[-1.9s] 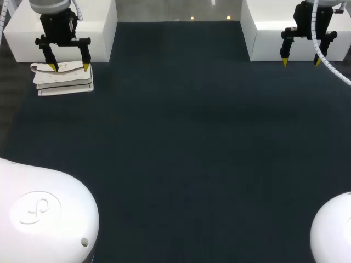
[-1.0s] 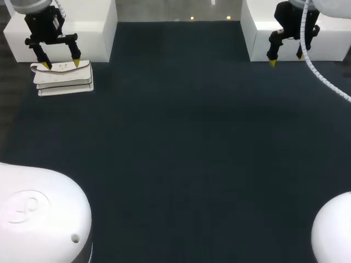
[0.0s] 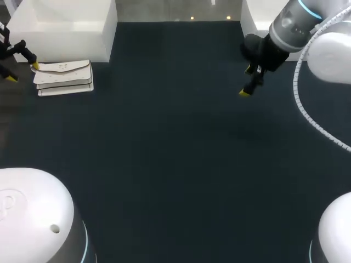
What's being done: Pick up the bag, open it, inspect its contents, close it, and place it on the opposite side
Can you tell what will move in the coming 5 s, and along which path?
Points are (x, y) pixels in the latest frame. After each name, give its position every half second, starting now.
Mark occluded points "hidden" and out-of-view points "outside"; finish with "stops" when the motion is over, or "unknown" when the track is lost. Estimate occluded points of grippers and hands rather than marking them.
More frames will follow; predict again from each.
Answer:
white handbag: (64, 78) (64, 78) (64, 78) (64, 78) (64, 78) (64, 78) (64, 78) (65, 78) (69, 79) (71, 82) (71, 82)
robot's left gripper: (25, 72) (22, 73) (19, 71) (18, 73) (15, 75) (22, 75) (29, 72) (34, 72) (39, 74) (40, 76) (44, 76)
robot's right gripper: (247, 81) (250, 81) (231, 91) (224, 92) stops

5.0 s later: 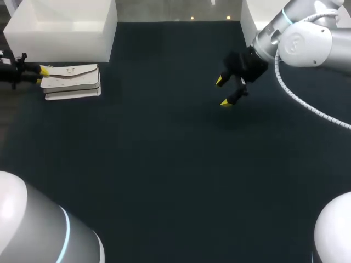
white handbag: (71, 82) (81, 87) (90, 91) (91, 94) (92, 95) (91, 94) (92, 95) (102, 96) (114, 98) (133, 101) (155, 102)
robot's left gripper: (44, 76) (55, 80) (61, 85) (61, 89) (62, 94) (62, 92) (63, 91) (80, 91) (90, 90) (106, 90) (132, 88)

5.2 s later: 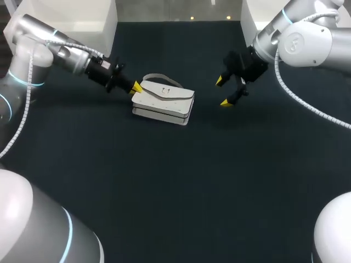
white handbag: (163, 101) (170, 100) (174, 100) (178, 101) stops
robot's left gripper: (137, 89) (144, 92) (147, 93) (151, 95) (150, 94) (140, 89) (126, 73) (122, 60) (123, 57) (134, 53) (140, 55)
robot's right gripper: (222, 92) (222, 92) (222, 92) (222, 92) (222, 91) (219, 84) (212, 84) (207, 89) (207, 90) (197, 93) (199, 101)

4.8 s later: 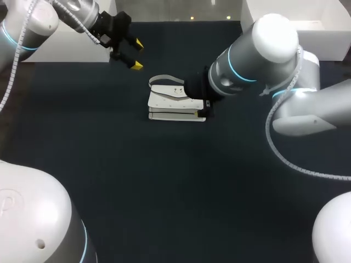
robot's left gripper: (139, 55) (145, 56) (149, 59) (150, 63) (150, 65) (151, 66) (157, 80) (164, 85) (159, 90) (163, 89) (163, 86)
robot's right gripper: (198, 98) (197, 103) (197, 104) (195, 105) (195, 105) (193, 106) stops

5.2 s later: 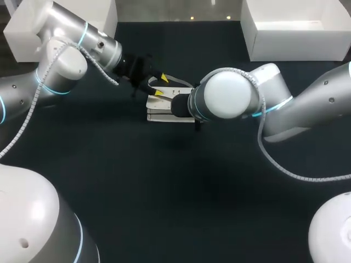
robot's left gripper: (162, 86) (162, 86) (163, 89) (163, 89) (162, 83) (162, 93) (164, 91) (166, 91) (163, 84) (160, 77) (163, 82)

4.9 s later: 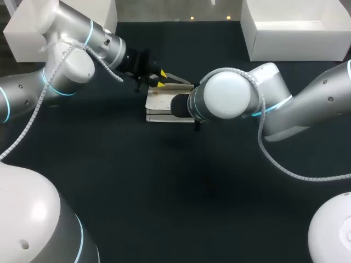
white handbag: (175, 101) (175, 101) (175, 101) (174, 100) (174, 98) (173, 95) (171, 90) (170, 88) (169, 87) (168, 83) (168, 82)
robot's left gripper: (162, 80) (166, 84) (168, 82) (169, 82) (169, 79) (168, 70) (165, 64) (163, 62) (162, 59) (159, 55) (160, 52)
robot's right gripper: (192, 107) (192, 107) (192, 107) (192, 107) (192, 106) (190, 96) (191, 85) (190, 78) (188, 68) (184, 64) (184, 66)

